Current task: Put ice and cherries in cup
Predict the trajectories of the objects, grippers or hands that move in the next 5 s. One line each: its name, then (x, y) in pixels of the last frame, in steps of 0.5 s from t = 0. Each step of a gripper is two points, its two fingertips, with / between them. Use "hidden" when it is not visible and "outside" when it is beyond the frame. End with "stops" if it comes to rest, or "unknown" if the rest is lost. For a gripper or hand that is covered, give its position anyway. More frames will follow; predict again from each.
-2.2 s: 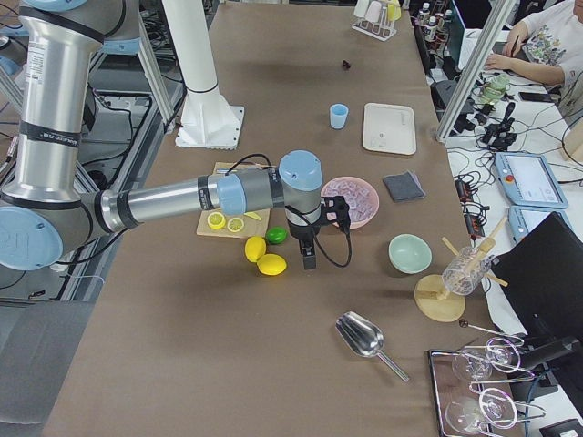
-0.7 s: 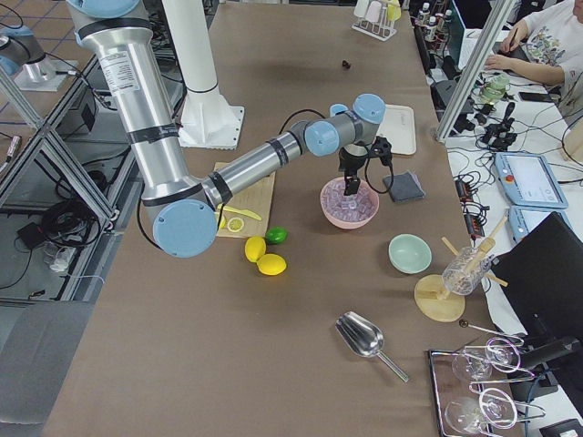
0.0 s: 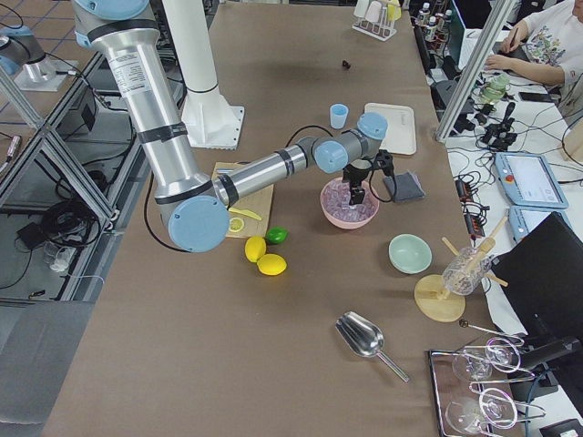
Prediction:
clear ice cube: (357, 209) (357, 209) (357, 209) (357, 209) (357, 209) (357, 209) (357, 209) (357, 209) (358, 206) (359, 204) (363, 174)
robot's right gripper: (344, 182)/(351, 203) (348, 182)/(355, 202) (345, 186)/(353, 205) (346, 190)/(353, 208) (346, 191)/(353, 209) (346, 192)/(353, 208) (347, 193)/(353, 209) (347, 194)/(353, 210) (348, 197)/(352, 207) (349, 195)/(353, 204) (359, 169)/(363, 179)

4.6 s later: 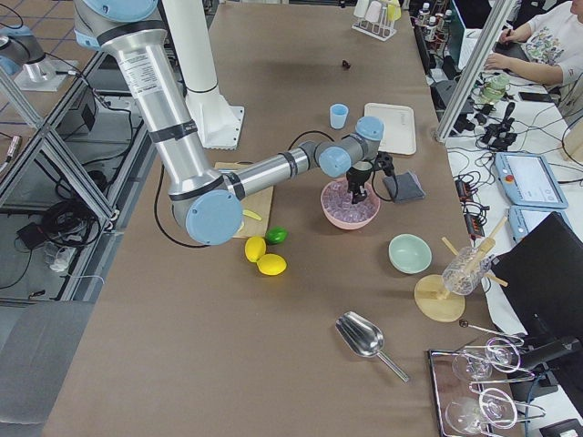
clear ice cube: (359, 203) (364, 165) (359, 142) (350, 126) (340, 110) hidden hidden hidden hidden hidden hidden
robot's right gripper: (350, 193)/(354, 202) (360, 160)/(363, 170) (348, 114)/(350, 122) (338, 98)/(340, 106) (339, 100)/(340, 107) (336, 100)/(338, 110) (345, 99)/(347, 112) (363, 142)/(368, 157) (352, 177)/(359, 194) (345, 189)/(352, 206) (344, 193)/(351, 210)

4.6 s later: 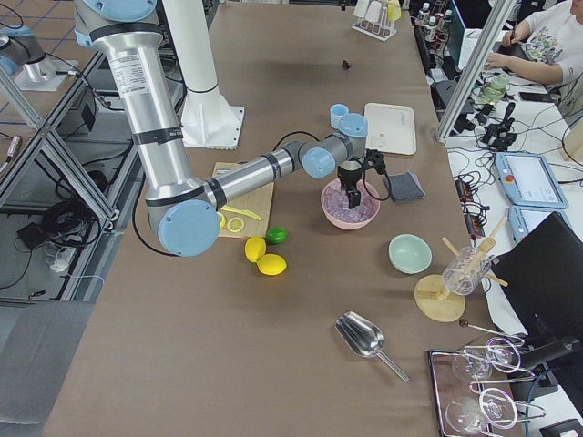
clear ice cube: (353, 214) (353, 214) (353, 214) (352, 213) (351, 211) (351, 205) (353, 171) (354, 138) (353, 115) (347, 107) hidden
robot's right gripper: (344, 190)/(351, 207) (344, 193)/(352, 210) (344, 195)/(351, 212) (343, 198)/(350, 213) (343, 204)/(347, 213) (345, 202)/(348, 207) (358, 176)/(360, 181) (358, 127)/(359, 132) (351, 108)/(351, 112) (346, 102)/(346, 107) (344, 101)/(344, 104)

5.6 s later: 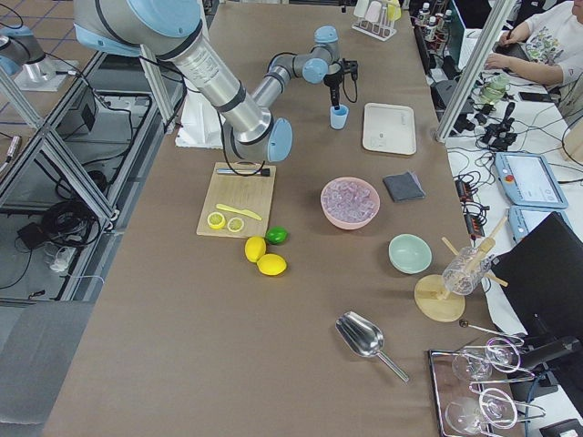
dark red cherries: hidden hidden hidden hidden (346, 65) (346, 65) (351, 64) (356, 65) (360, 77) (351, 91) (342, 105)
robot's left gripper: (348, 5)/(344, 11) (353, 12)/(348, 19) (353, 40)/(348, 46) (352, 52)/(347, 60) (348, 58)/(343, 66) (347, 61)/(344, 66) (346, 64)/(345, 65) (356, 60)/(355, 61) (357, 75)/(356, 76) (348, 94)/(347, 95) (340, 105)/(339, 106)
robot's right gripper: (337, 101)/(338, 109) (344, 100)/(345, 114) (358, 131)/(363, 147) (357, 183)/(368, 204) (340, 226)/(356, 251) (326, 244)/(343, 270) (313, 256)/(331, 283) (312, 258)/(329, 285) (313, 261)/(330, 289) stops

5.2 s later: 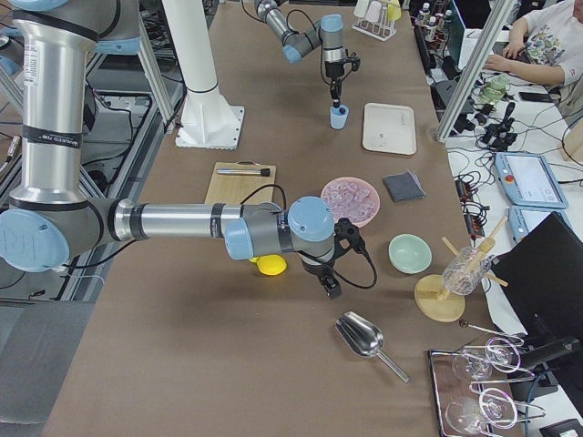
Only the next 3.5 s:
robot's left gripper: (338, 107)/(338, 108) (338, 106)/(336, 110) (351, 85)/(347, 92) (372, 34)/(368, 41) outside/(362, 5) outside/(336, 0) outside outside
robot's right gripper: (314, 263)/(331, 291) (311, 265)/(327, 293) (310, 268)/(326, 297) (312, 267)/(328, 296) (318, 265)/(334, 294) (321, 266)/(335, 295) (323, 273)/(338, 302) (335, 264)/(349, 293)

